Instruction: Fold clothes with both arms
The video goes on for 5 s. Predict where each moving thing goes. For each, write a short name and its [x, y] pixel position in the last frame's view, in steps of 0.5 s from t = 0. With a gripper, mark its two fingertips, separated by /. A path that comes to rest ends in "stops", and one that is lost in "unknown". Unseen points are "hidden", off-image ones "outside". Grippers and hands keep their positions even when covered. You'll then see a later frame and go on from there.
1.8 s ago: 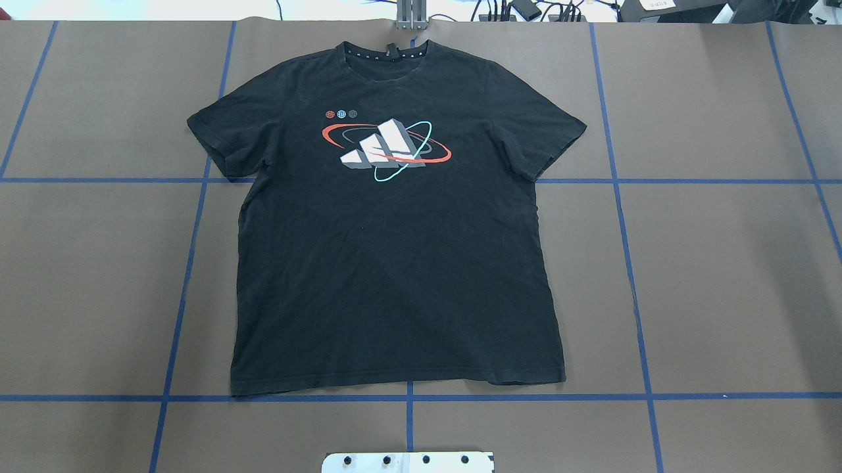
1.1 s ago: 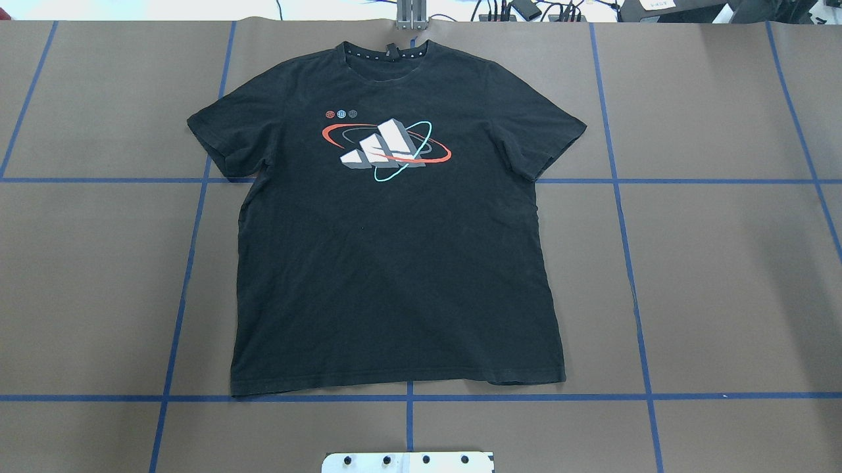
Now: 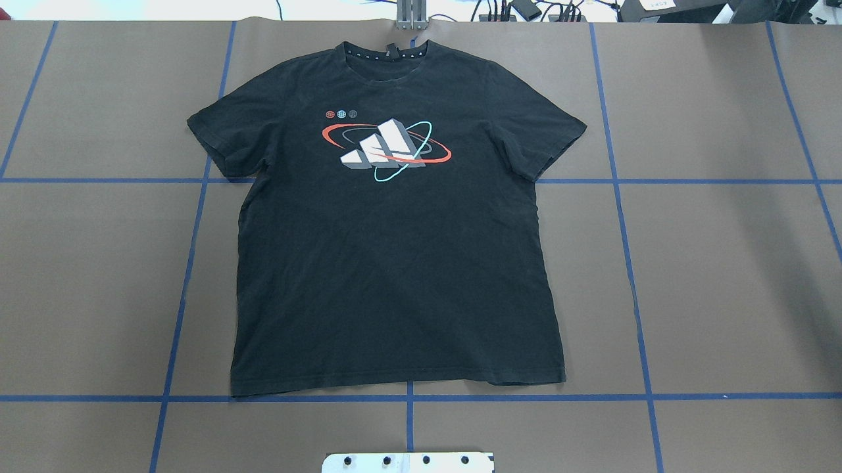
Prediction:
robot's left gripper: outside outside outside/[18, 75] [18, 56]/[52, 78] [24, 59]/[57, 82] stops
robot's right gripper: outside [805, 123]/outside [721, 94]/[766, 88] [623, 96]/[664, 96] [581, 104]/[619, 107] [568, 122]/[599, 124] [570, 126]/[589, 128] [575, 127]/[582, 128] [574, 118]/[574, 118] [541, 93]/[541, 93] [495, 83]/[495, 83]

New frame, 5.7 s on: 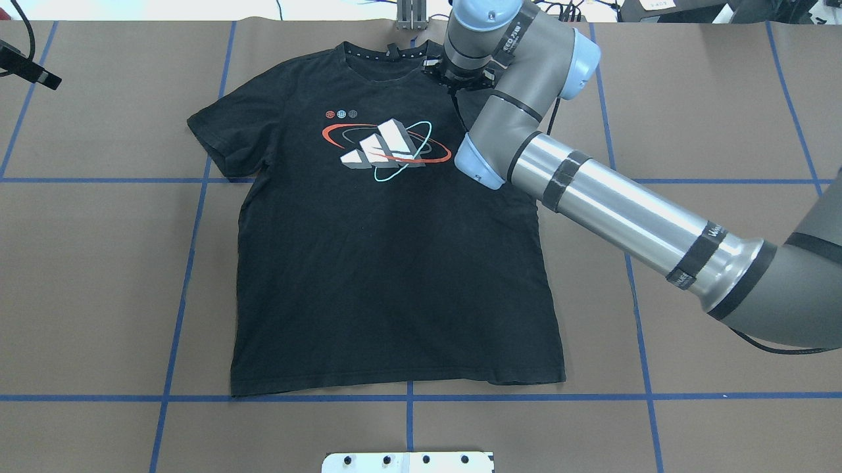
robot's left gripper: [24, 61]/[57, 84] [24, 61]/[57, 84] [24, 60]/[58, 83] [52, 63]/[85, 85] [117, 72]/[156, 84] [153, 79]/[192, 89] [175, 97]/[212, 107] [181, 108]/[207, 115] [184, 113]/[204, 119] [194, 116]/[197, 117] [207, 111]/[207, 111]
robot's right gripper: [451, 91]/[452, 91] [439, 97]/[440, 97] [424, 101]/[443, 104] [416, 86]/[462, 91] [473, 90]/[522, 89] [574, 105]/[622, 99] [611, 109]/[658, 101] stops

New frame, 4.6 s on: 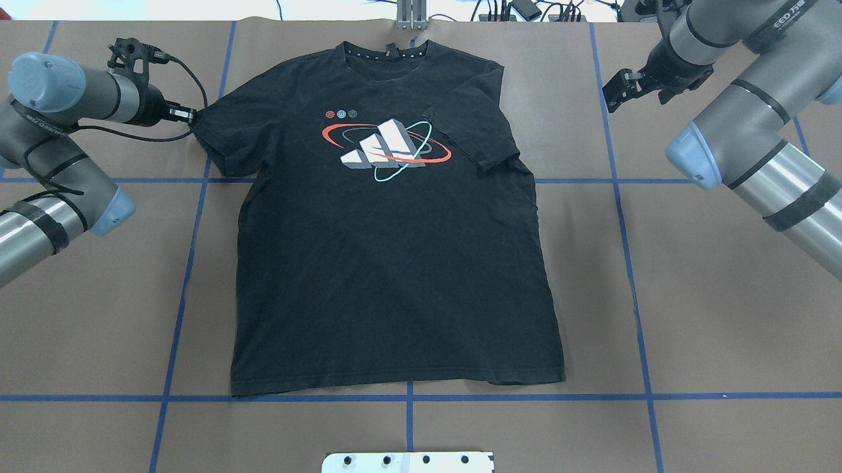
robot's left gripper: [195, 116]/[197, 116] [210, 111]/[210, 111] [268, 92]/[268, 92] [336, 104]/[336, 104] [350, 105]/[351, 105] [339, 108]/[368, 101] [293, 150]/[332, 143] [241, 225]/[281, 223] [222, 324]/[267, 322] [213, 379]/[260, 375] [216, 385]/[256, 381]
robot's right gripper: [610, 109]/[658, 101] [609, 109]/[657, 100] [610, 109]/[657, 101] [609, 109]/[656, 101] [608, 109]/[655, 101] [607, 112]/[655, 106] [608, 147]/[658, 146] [608, 228]/[660, 230] [608, 301]/[662, 305] [609, 327]/[663, 331] [609, 327]/[663, 332]

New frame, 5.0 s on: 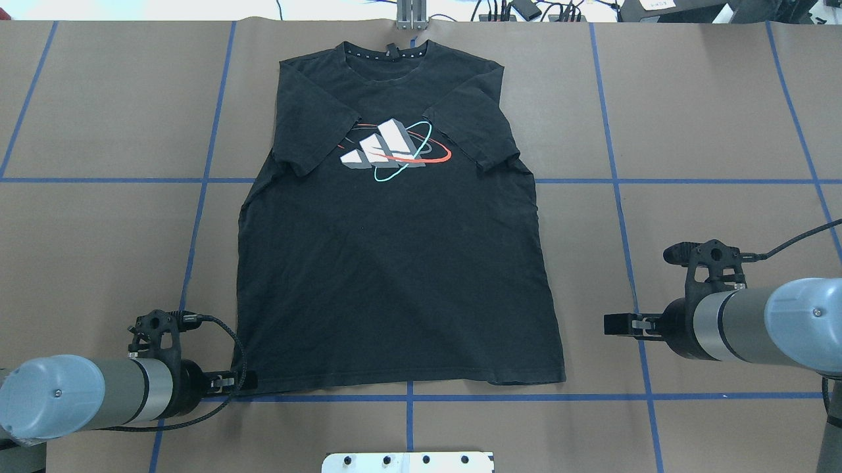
robot's left gripper: [216, 385]/[256, 381] [231, 385]/[254, 383] [237, 386]/[250, 385] [241, 385]/[243, 385] [244, 384]/[244, 384] [245, 382]/[245, 382] stops
robot's right gripper: [609, 327]/[663, 332] [609, 327]/[663, 332] [609, 327]/[663, 332] [608, 329]/[663, 333] [604, 335]/[658, 339] [582, 348]/[632, 353] [568, 359]/[619, 363] [547, 370]/[593, 372] [550, 376]/[580, 377] [558, 377]/[569, 377] [561, 377]/[566, 377]

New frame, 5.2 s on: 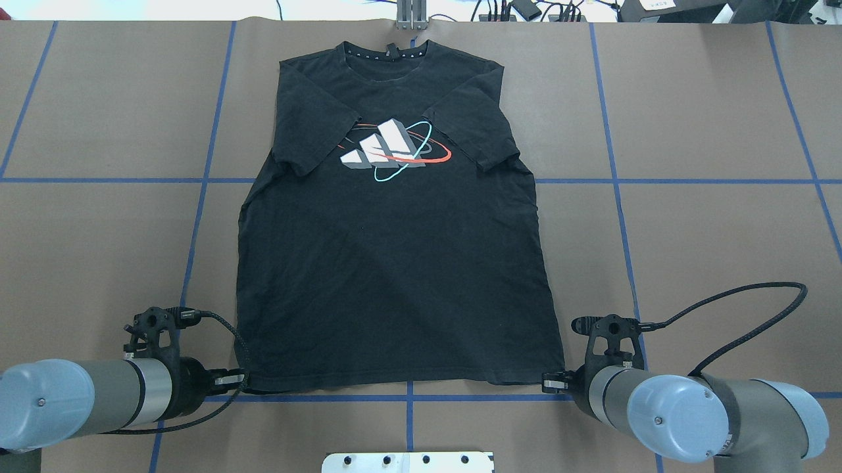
black t-shirt: [395, 227] [396, 244] [396, 276] [395, 316] [397, 318] [399, 296] [401, 262] [397, 245] [392, 233] [393, 228] [395, 224]
robot's left gripper: [248, 378]/[248, 378] [241, 385]/[242, 385] [212, 455]/[213, 455] outside outside [185, 415]/[186, 415] [216, 319]/[217, 319] [218, 226]/[218, 225] [215, 184]/[215, 184] [230, 167]/[230, 167] [245, 149]/[246, 149]
robot's right gripper: [563, 377]/[563, 377] [562, 387]/[562, 387] [594, 461]/[594, 460] outside [634, 451]/[634, 451] [643, 401]/[644, 401] [611, 335]/[612, 335] [607, 280]/[607, 280] [583, 215]/[584, 215] [567, 171]/[567, 171] [549, 148]/[550, 148]

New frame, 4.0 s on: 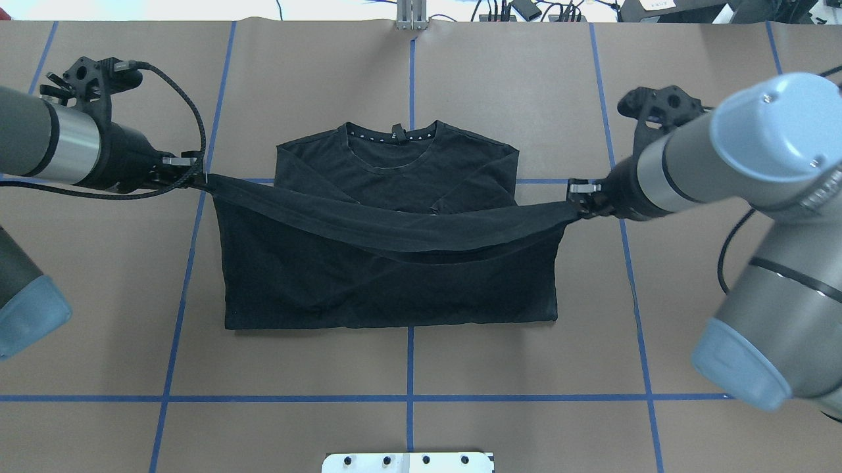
black t-shirt: [392, 233] [393, 228] [395, 224] [396, 220] stops
robot's left gripper: [215, 184]/[216, 184] [230, 167]/[231, 167] [245, 149]/[246, 149] [253, 142]/[254, 142] [258, 145]/[258, 145] [255, 142]/[256, 142] [237, 128]/[263, 131] [211, 146]/[253, 152] [189, 212]/[229, 218] [214, 281]/[252, 282] [227, 289]/[256, 289]
robot's right gripper: [583, 214]/[584, 214] [566, 171]/[567, 171] [549, 148]/[549, 148] [552, 137]/[553, 137] [554, 136]/[555, 137] [558, 137]/[559, 137] [548, 125]/[575, 126] [535, 124]/[582, 125] [556, 142]/[604, 141] stops

